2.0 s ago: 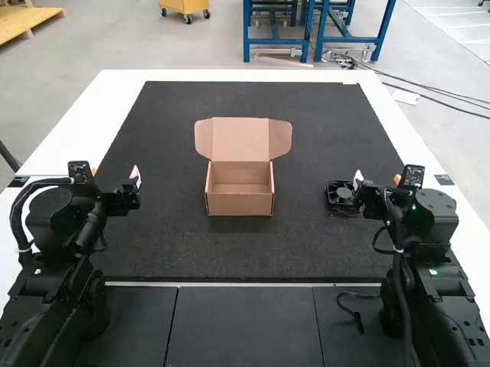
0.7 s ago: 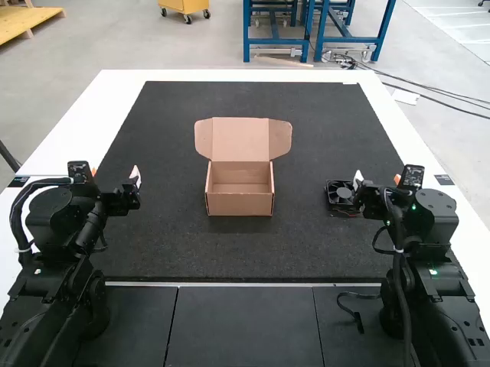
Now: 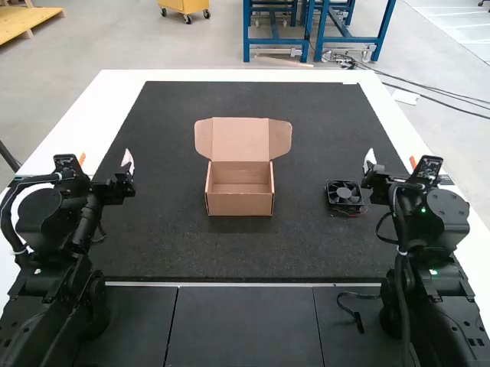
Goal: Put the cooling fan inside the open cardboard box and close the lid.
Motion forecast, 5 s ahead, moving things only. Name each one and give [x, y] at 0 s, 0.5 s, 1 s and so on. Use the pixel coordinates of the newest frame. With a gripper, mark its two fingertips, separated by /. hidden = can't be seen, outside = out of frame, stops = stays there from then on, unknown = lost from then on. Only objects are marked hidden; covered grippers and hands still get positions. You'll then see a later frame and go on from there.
left gripper: [127, 149]/[84, 153] [109, 119]/[59, 120] [100, 83]/[43, 83] [125, 92]/[75, 86] [180, 119]/[138, 108] [192, 143]/[151, 129] [187, 147]/[146, 133] [185, 144]/[144, 130] [185, 137]/[144, 124] [184, 136]/[143, 122] [183, 141]/[143, 125]
right gripper: [371, 148]/[412, 157] [373, 152]/[413, 161] [380, 119]/[423, 127] [369, 139]/[410, 145] [364, 153]/[403, 159] [364, 166]/[404, 169] [365, 182]/[403, 184] [363, 189]/[398, 192] [358, 191]/[392, 193] [356, 192]/[389, 195] [355, 194]/[387, 197]

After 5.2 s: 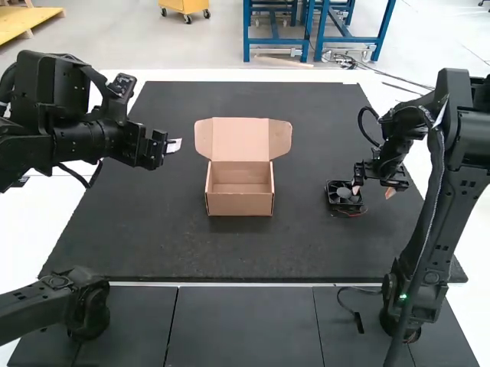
black cooling fan: [345, 196] [345, 196] [347, 195] [350, 192] [352, 185] [350, 169] [330, 160] [295, 163] [268, 167] [252, 172] [240, 176]
left gripper: [182, 142]/[142, 126] [182, 142]/[142, 126] [182, 142]/[142, 126] [179, 148]/[140, 131] [173, 158]/[135, 139] [172, 166]/[134, 147] [171, 171]/[133, 153] [166, 176]/[128, 157] [163, 178]/[124, 159] stops
right gripper: [354, 194]/[387, 198] [356, 195]/[378, 199] [359, 194]/[370, 199] [363, 191]/[368, 195] [367, 183]/[371, 188] [366, 168]/[371, 173] [348, 160]/[352, 163] [313, 163]/[318, 167] [286, 166]/[290, 170] [269, 170]/[273, 174] [255, 172]/[259, 177]

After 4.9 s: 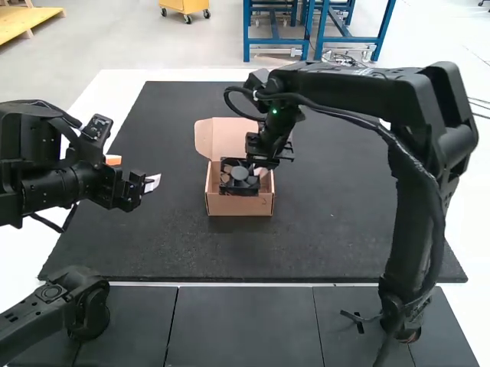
black cooling fan: [240, 177] [240, 174] [240, 171] [240, 177] [241, 184] [239, 188] [237, 191] stops
left gripper: [161, 177]/[122, 158] [160, 179]/[121, 159] [160, 180]/[120, 161] [160, 180]/[120, 161] [158, 179]/[119, 161] [160, 177]/[121, 158] [162, 174]/[123, 156] [167, 171]/[132, 155] [174, 166]/[146, 155] [180, 160]/[160, 154] [183, 152]/[174, 149]
right gripper: [255, 173]/[260, 177] [255, 170]/[259, 174] [254, 167]/[259, 171] [253, 172]/[258, 176] [254, 180]/[260, 183] [242, 168]/[259, 173] [229, 156]/[258, 162] [239, 147]/[265, 153] [263, 141]/[279, 143] [283, 135]/[290, 135] [289, 136]/[293, 135]

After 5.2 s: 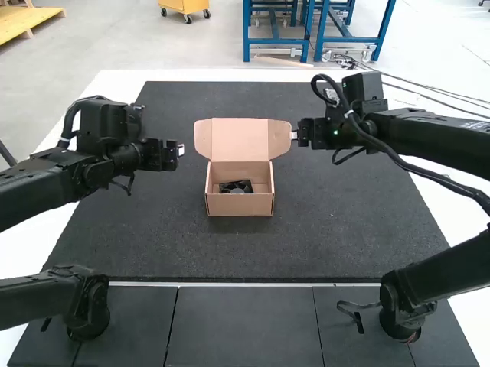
left gripper: [185, 149]/[179, 148] [187, 145]/[182, 143] [189, 141]/[185, 139] [191, 137]/[188, 136] [194, 135]/[190, 133] [195, 132]/[191, 131] [195, 131]/[191, 130] [196, 132]/[192, 130] [199, 135]/[195, 133] stops
right gripper: [291, 136]/[295, 135] [285, 136]/[288, 135] [278, 136]/[282, 135] [272, 135]/[275, 134] [269, 130]/[272, 129] [270, 135]/[273, 134] [270, 138]/[273, 137] [269, 136]/[272, 135] [269, 136]/[272, 135] [268, 137]/[271, 135] [262, 142]/[265, 140]

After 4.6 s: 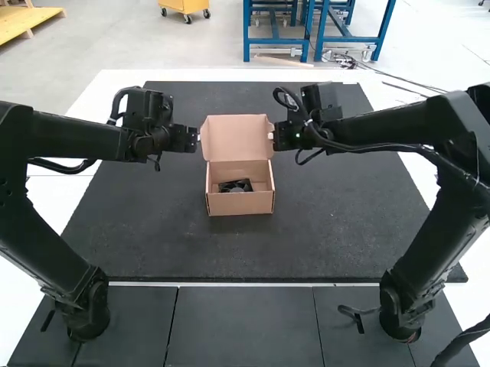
brown cardboard box: [239, 168] [238, 167] [239, 168] [239, 169] [240, 170] [240, 171] [241, 174] [241, 176] [242, 178] [243, 180] [244, 182]
left gripper: [202, 138]/[198, 136] [201, 135]/[197, 133] [209, 138]/[205, 137] [208, 145]/[204, 144] [207, 153]/[203, 151] [211, 156]/[207, 154] [208, 160]/[204, 159] [206, 162]/[203, 160] [205, 163]/[202, 161] [204, 163]/[201, 160] [204, 154]/[201, 152]
right gripper: [268, 137]/[271, 135] [260, 143]/[263, 141] [263, 146]/[266, 144] [264, 150]/[267, 148] [265, 155]/[268, 154] [267, 161]/[270, 159] [269, 170]/[272, 168] [264, 174]/[267, 173] [259, 179]/[262, 177] [255, 181]/[258, 179] [257, 174]/[260, 172]

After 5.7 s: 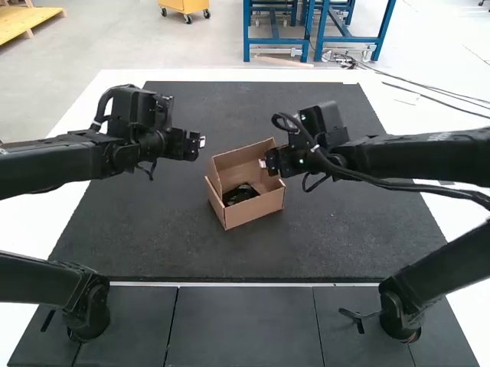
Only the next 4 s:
brown cardboard box: [246, 184] [246, 184] [246, 184] [246, 187] [247, 190] [247, 192] stops
left gripper: [205, 141]/[202, 139] [213, 145]/[210, 142] [221, 148]/[218, 145] [223, 159]/[220, 156] [224, 168]/[221, 166] [225, 176]/[222, 174] [226, 184]/[223, 182] [228, 192]/[225, 190] [230, 199]/[227, 196]
right gripper: [260, 164]/[263, 162] [266, 142]/[269, 140] [273, 120]/[276, 118] [274, 114]/[277, 112] [274, 112]/[277, 110] [273, 116]/[276, 113] [273, 120]/[276, 118] [273, 126]/[277, 124] [274, 131]/[277, 129]

